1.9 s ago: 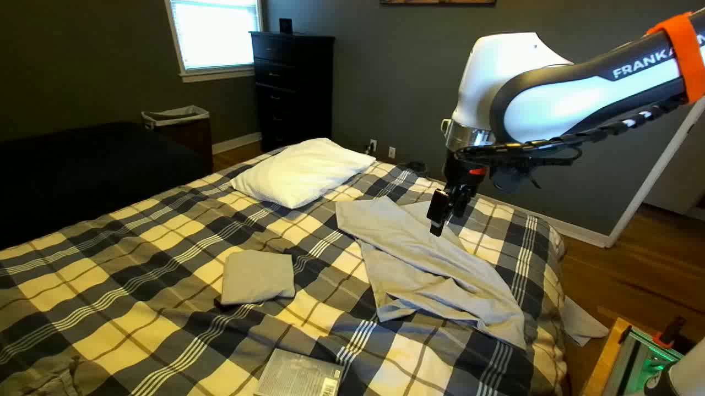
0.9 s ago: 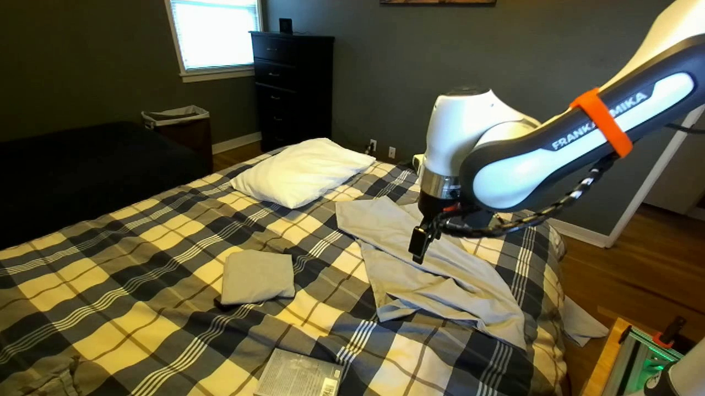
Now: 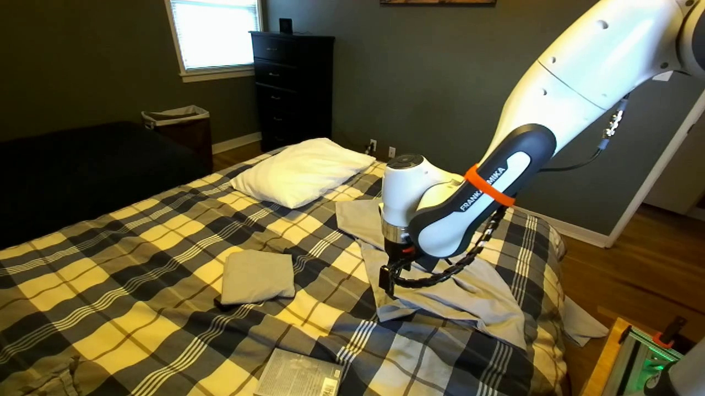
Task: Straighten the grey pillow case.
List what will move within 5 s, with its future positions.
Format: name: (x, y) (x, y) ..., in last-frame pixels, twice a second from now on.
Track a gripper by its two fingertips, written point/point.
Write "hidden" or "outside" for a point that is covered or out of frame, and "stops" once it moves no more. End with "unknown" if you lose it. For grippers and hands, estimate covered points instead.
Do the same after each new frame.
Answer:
grey pillow case: (426, 267) (426, 267) (426, 267) (426, 267) (426, 267) (424, 269) (412, 279) (404, 287) stops
gripper: (406, 269)/(390, 292) (390, 280)/(370, 300) (399, 299)/(375, 318) (399, 299)/(374, 317) (390, 304)/(379, 312) (376, 320)/(375, 320) (338, 336)/(338, 337) (325, 349)/(324, 350) (319, 352)/(311, 367) (347, 326)/(331, 360) (397, 306)/(383, 340)

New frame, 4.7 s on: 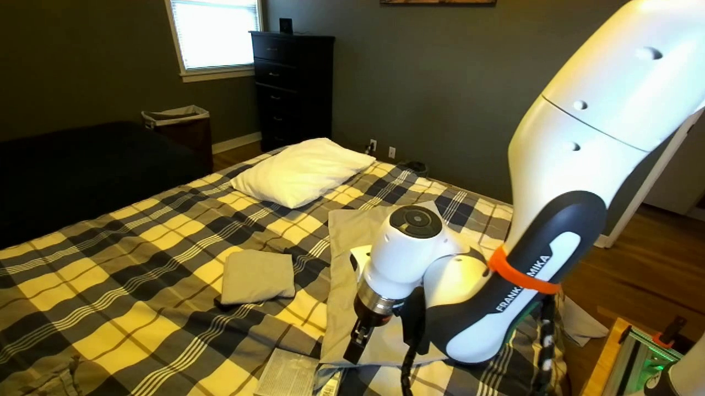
gripper: (363, 320)/(349, 356) (418, 299)/(405, 332) (460, 303)/(447, 336) (465, 305)/(455, 339) (472, 315)/(477, 354) (482, 326)/(492, 365) (484, 329)/(488, 356) (492, 344)/(493, 349) (485, 361)/(485, 361) (474, 376)/(474, 377) (478, 373)/(478, 373)

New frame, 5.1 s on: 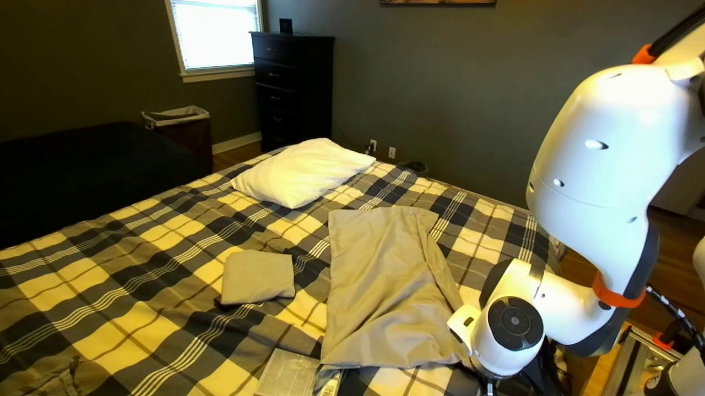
grey pillow case: (394, 295) (398, 299) (402, 303) stops
gripper: (479, 372)/(479, 373) (503, 382)/(503, 382) (526, 385)/(526, 386) (551, 382)/outside (552, 342)/(531, 366) (550, 319)/(523, 337) (523, 294)/(494, 303) (517, 253)/(489, 256) (500, 241)/(476, 247) (481, 238)/(459, 246) (464, 252)/(445, 260)

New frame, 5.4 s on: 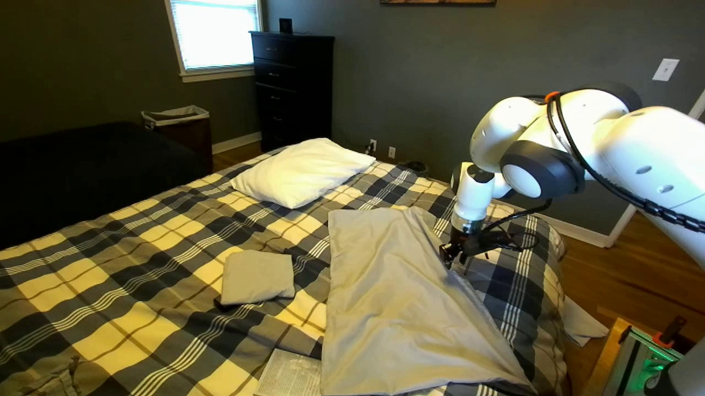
gripper: (463, 263)/(449, 268) (454, 264)/(451, 265) (472, 266)/(471, 266) (502, 265)/(490, 268) (495, 231)/(472, 235) (494, 205)/(470, 210) (478, 196)/(456, 198) (467, 206)/(446, 207) (463, 206)/(442, 207) (448, 221)/(429, 222) (444, 227)/(435, 227)

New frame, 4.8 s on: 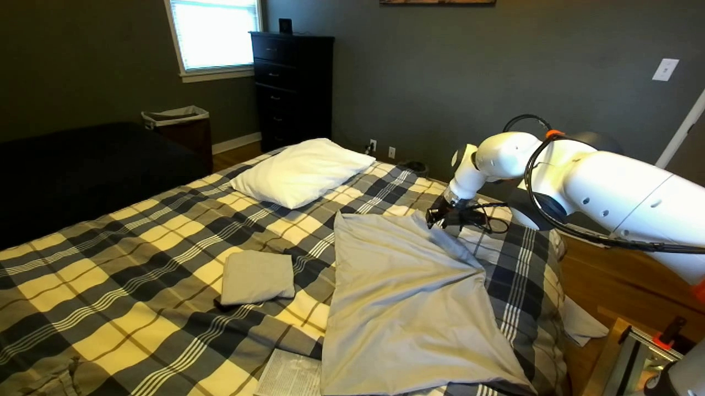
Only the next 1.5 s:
gripper: (444, 227)/(431, 227) (444, 225)/(442, 225) (465, 221)/(465, 221) (476, 219)/(468, 219)

